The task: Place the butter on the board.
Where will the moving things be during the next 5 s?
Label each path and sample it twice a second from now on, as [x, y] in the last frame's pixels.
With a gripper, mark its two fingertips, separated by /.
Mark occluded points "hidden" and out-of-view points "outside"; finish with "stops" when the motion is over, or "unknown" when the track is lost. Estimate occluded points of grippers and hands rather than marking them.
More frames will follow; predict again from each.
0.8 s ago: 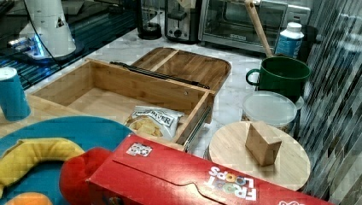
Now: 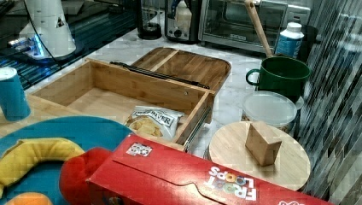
pale wooden butter block: [183, 13] [174, 24] [166, 34] [168, 38] [175, 37] [175, 43] [171, 48] [164, 51] [157, 54] stops
black robot gripper: [176, 8]/[189, 10] [170, 18]/[182, 21] [164, 28]/[174, 32] [166, 32]/[176, 37] [173, 32]/[183, 39] [171, 38]/[182, 45] [168, 42]/[181, 49] [163, 42]/[180, 51] [157, 43]/[179, 53] stops

